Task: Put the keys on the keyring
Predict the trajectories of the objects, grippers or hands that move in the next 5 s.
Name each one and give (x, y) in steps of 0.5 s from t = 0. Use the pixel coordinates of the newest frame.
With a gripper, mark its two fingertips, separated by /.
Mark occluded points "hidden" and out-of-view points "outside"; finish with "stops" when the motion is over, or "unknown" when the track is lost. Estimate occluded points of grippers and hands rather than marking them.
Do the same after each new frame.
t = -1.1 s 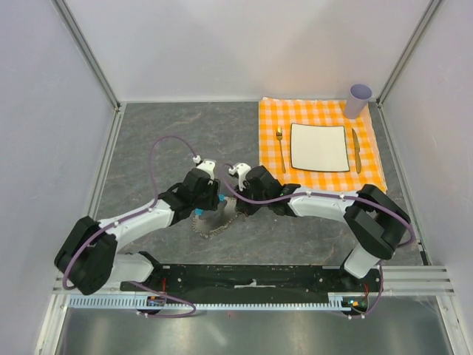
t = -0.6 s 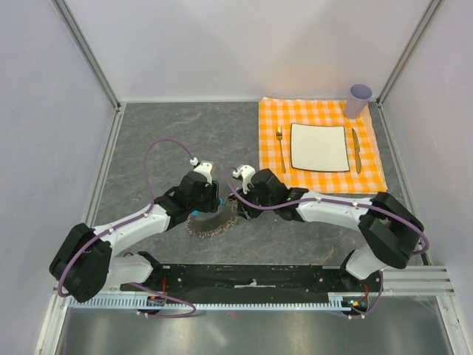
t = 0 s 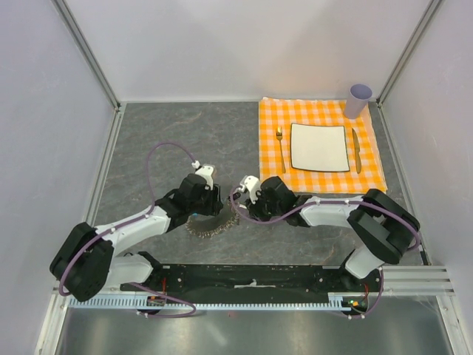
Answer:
small silver key: (237, 199) hidden hidden (239, 215) (241, 214) (243, 212) hidden (246, 211) stops
robot's left gripper: (211, 203)/(222, 205) (210, 201)/(221, 204) (213, 201)/(224, 204) (223, 204)/(232, 207) (231, 208)/(238, 213) (234, 207)/(239, 212) (239, 211)/(239, 211) stops
robot's right gripper: (249, 216)/(252, 212) (242, 216)/(244, 212) (241, 214)/(241, 213) (241, 214)/(241, 214) (244, 210)/(244, 210) (242, 209)/(242, 209) (243, 209)/(243, 209) (251, 205)/(251, 205) (251, 207)/(257, 198) (244, 212)/(247, 205) (248, 208)/(248, 208)

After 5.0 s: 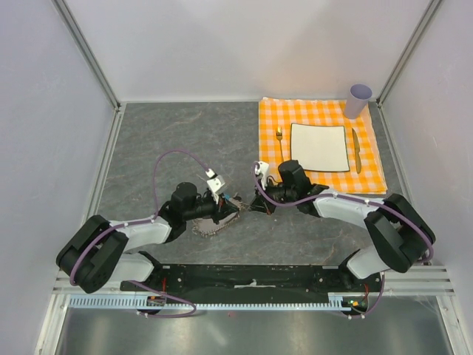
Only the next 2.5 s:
small silver key: (248, 208) (247, 209) (241, 203) (238, 201) (237, 206) (243, 208)
robot's left gripper: (238, 207)/(238, 207) (236, 207)/(236, 207) (238, 203)/(238, 203) (237, 200)/(237, 200) (236, 197)/(236, 198) (226, 187)/(240, 194)
robot's right gripper: (249, 208)/(249, 208) (250, 210)/(250, 210) (244, 217)/(244, 217) (252, 207)/(257, 201) (261, 196)/(273, 187) (277, 185)/(300, 177)

